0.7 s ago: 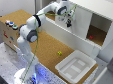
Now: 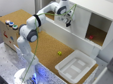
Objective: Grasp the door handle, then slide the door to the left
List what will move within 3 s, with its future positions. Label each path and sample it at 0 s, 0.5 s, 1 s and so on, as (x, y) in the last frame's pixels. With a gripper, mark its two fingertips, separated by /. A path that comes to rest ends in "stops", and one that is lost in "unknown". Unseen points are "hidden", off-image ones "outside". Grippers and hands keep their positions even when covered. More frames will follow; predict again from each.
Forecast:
white sliding cabinet door: (71, 18) (69, 16) (65, 15) (61, 13) (58, 11) (56, 10) (56, 10)
gripper: (69, 20)/(67, 20) (66, 19)/(65, 18) (63, 17)/(61, 17) (59, 15)/(58, 15) (55, 14)/(54, 13) (54, 13)/(52, 12) (54, 13)/(51, 12)

